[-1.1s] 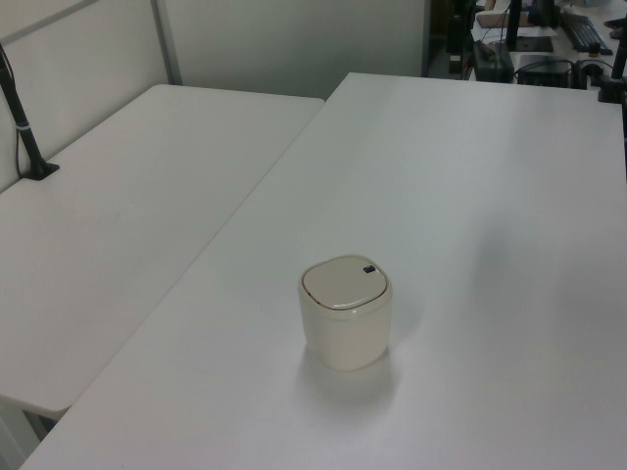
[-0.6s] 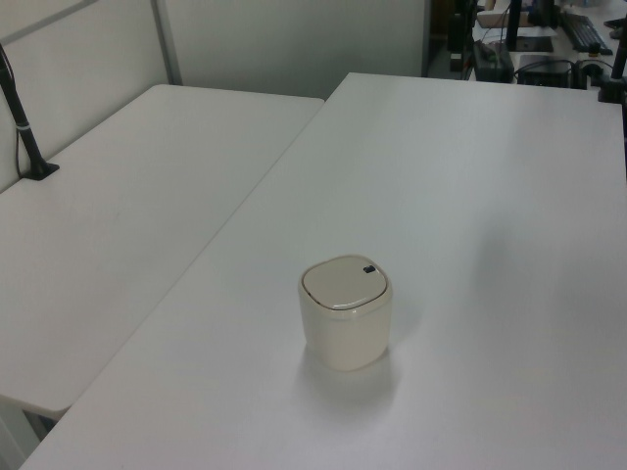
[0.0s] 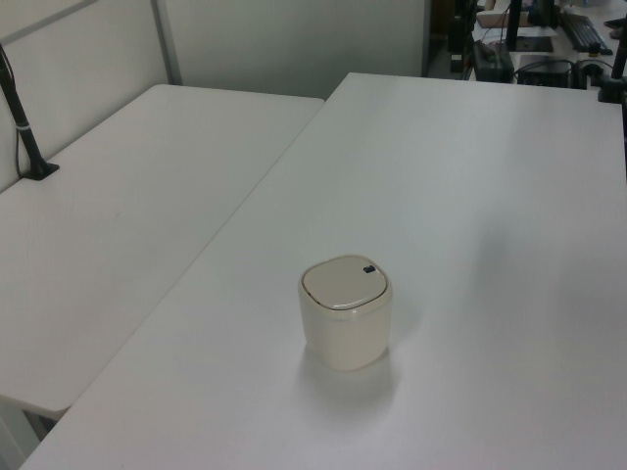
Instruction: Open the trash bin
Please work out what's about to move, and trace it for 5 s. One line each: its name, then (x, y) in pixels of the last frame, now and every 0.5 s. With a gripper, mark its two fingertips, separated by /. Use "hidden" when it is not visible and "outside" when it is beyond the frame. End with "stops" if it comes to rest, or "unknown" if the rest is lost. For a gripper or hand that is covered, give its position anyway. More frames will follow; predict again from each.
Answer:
gripper: (465, 53)/(457, 72) (461, 67)/(461, 69) (461, 68)/(461, 68) (435, 76)/(435, 76) (386, 120)/(386, 121) (373, 181)/(373, 181) (358, 253)/(359, 253) (360, 274)/(360, 274) (353, 257)/(353, 257) (387, 135)/(388, 136) (446, 78)/(446, 78)

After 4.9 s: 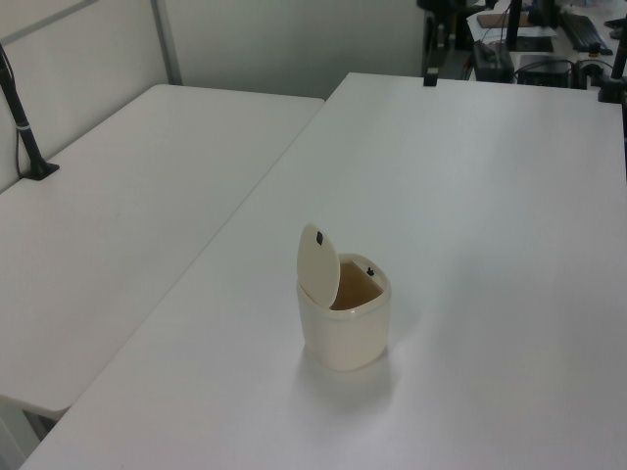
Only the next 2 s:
gripper: (431, 86)/(431, 87) (462, 74)/(462, 75) (465, 61)/(463, 78) (469, 52)/(464, 72) unknown

